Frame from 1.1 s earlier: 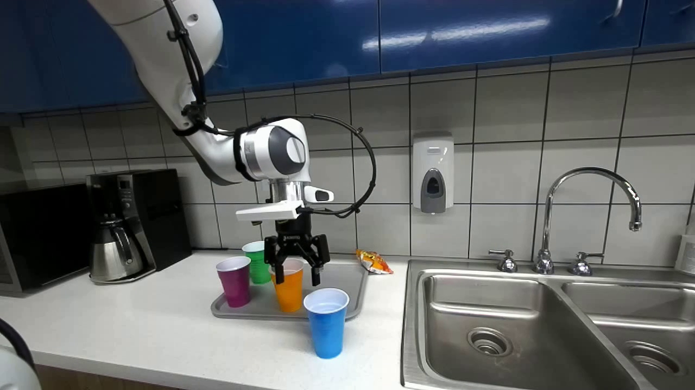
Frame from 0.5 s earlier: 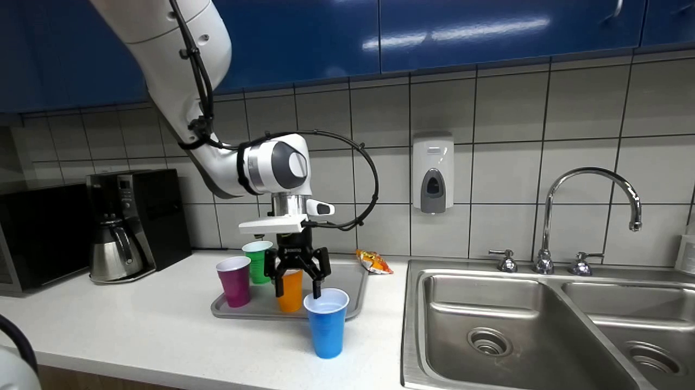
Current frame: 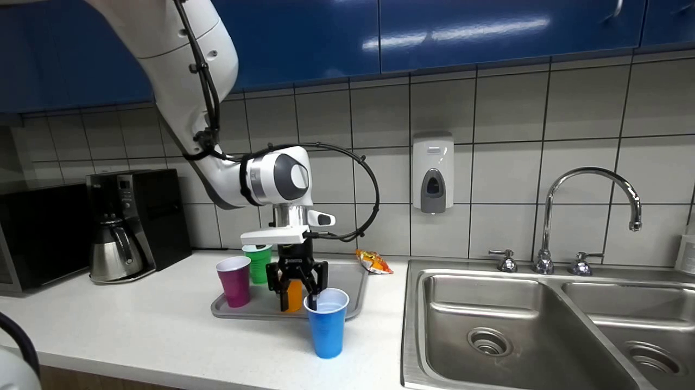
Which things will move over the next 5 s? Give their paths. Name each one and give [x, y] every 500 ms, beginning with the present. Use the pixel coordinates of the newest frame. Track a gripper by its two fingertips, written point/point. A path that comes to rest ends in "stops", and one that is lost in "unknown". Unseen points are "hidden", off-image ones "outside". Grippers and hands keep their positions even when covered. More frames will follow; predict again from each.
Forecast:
blue plastic cup: [327, 323] [318, 320] [319, 301] [321, 281] [327, 267] [331, 263] [332, 264] [333, 264] [332, 264] stops
gripper: [314, 311]/[285, 311] [303, 316]/[296, 316] [303, 306]/[300, 306] [307, 277]/[305, 277] [315, 263]/[313, 263] [319, 261]/[317, 260] stops

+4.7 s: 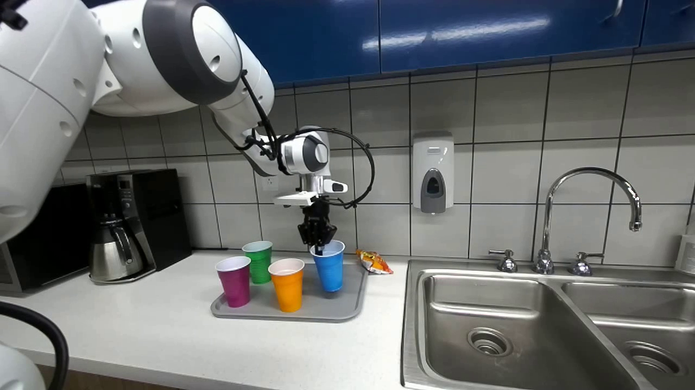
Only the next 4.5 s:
gripper: [319, 260]/[318, 259] [322, 266]/[321, 265] [327, 269]/[320, 268] [336, 265]/[316, 263] [335, 257]/[311, 254] [329, 243]/[306, 242] [332, 241]/[307, 241] [332, 246]/[306, 247] [330, 252]/[301, 254] [329, 256]/[298, 258]

